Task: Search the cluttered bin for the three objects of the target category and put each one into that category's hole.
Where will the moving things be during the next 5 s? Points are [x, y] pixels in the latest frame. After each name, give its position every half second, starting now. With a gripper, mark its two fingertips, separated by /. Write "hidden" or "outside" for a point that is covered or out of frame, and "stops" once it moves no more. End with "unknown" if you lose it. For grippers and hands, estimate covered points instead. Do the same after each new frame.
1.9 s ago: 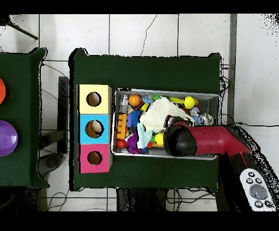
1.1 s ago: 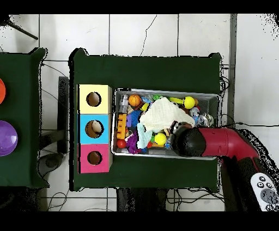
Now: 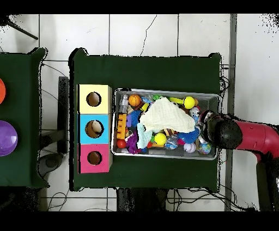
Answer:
yellow ball: [189, 102] [189, 102] [188, 103] [187, 102] [184, 102] [183, 102] stops
gripper: [213, 115]/[213, 115] [211, 104]/[211, 104] [197, 103]/[197, 103] [194, 101]/[194, 101] [194, 99]/[194, 99] [195, 104]/[195, 104] [194, 102]/[195, 103] [194, 98]/[201, 100] [193, 98]/[201, 101] [192, 99]/[199, 103] [191, 100]/[195, 103]

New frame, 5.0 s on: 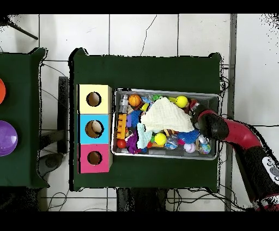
small brown toy with white loop: [191, 103] [188, 103] [185, 104] [182, 106] [196, 108] [205, 113] [197, 122] [181, 130] [164, 138] hidden hidden
yellow ball: [181, 102] [179, 101] [176, 100] [170, 100] stops
cream cloth: [166, 116] [165, 117] [163, 117] [160, 119] [164, 119] [167, 119] stops
gripper: [192, 100]/[197, 104] [189, 100]/[189, 100] [187, 102]/[187, 102] [185, 104]/[185, 104] [195, 105]/[196, 105] [214, 109]/[215, 109] [212, 119]/[212, 119] [190, 129]/[190, 129] [173, 137]/[173, 137] [156, 149]/[156, 149] [142, 167]/[142, 167]

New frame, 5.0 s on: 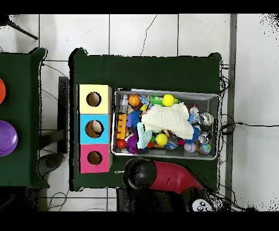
small brown toy with white loop: hidden hidden [119, 162] [111, 165] [109, 168] [122, 167] [123, 162] [119, 157] [112, 156] hidden hidden
gripper: [140, 169]/[141, 169] [131, 172]/[131, 172] [127, 160]/[128, 160] [117, 165]/[117, 166] [113, 173]/[113, 173] [127, 169]/[127, 170] [129, 164]/[129, 164] [129, 160]/[129, 161] [124, 158]/[124, 159] [115, 157]/[115, 157] [110, 154]/[110, 155]

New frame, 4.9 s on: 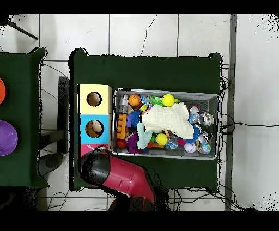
gripper: [110, 155]/[110, 155] [106, 152]/[106, 152] [103, 151]/[103, 151] [102, 151]/[102, 151] [104, 152]/[104, 152] [103, 152]/[107, 159] [103, 155]/[107, 163] [104, 156]/[108, 164] [110, 167]/[115, 175] [114, 170]/[114, 170] [111, 165]/[111, 165]

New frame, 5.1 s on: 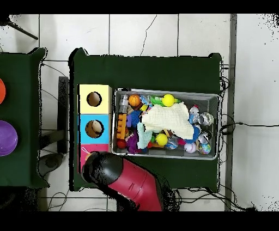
gripper: [110, 165]/[110, 165] [101, 163]/[101, 163] [87, 164]/[87, 164] [89, 162]/[89, 162] [97, 165]/[97, 165] [97, 164]/[97, 164] [101, 154]/[101, 154] [101, 154]/[101, 154] [102, 154]/[102, 154] [102, 155]/[102, 155] [101, 158]/[101, 158]

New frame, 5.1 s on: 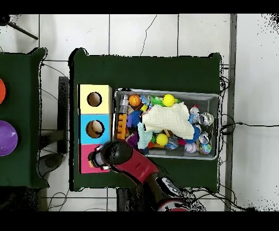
gripper: [100, 158]/[100, 158] [98, 160]/[98, 160] [101, 159]/[101, 159] [104, 157]/[104, 157] [106, 157]/[106, 157] [105, 158]/[105, 158] [107, 163]/[107, 163] [111, 184]/[111, 184] [130, 180]/[130, 180] [144, 166]/[144, 166] [153, 166]/[153, 166]

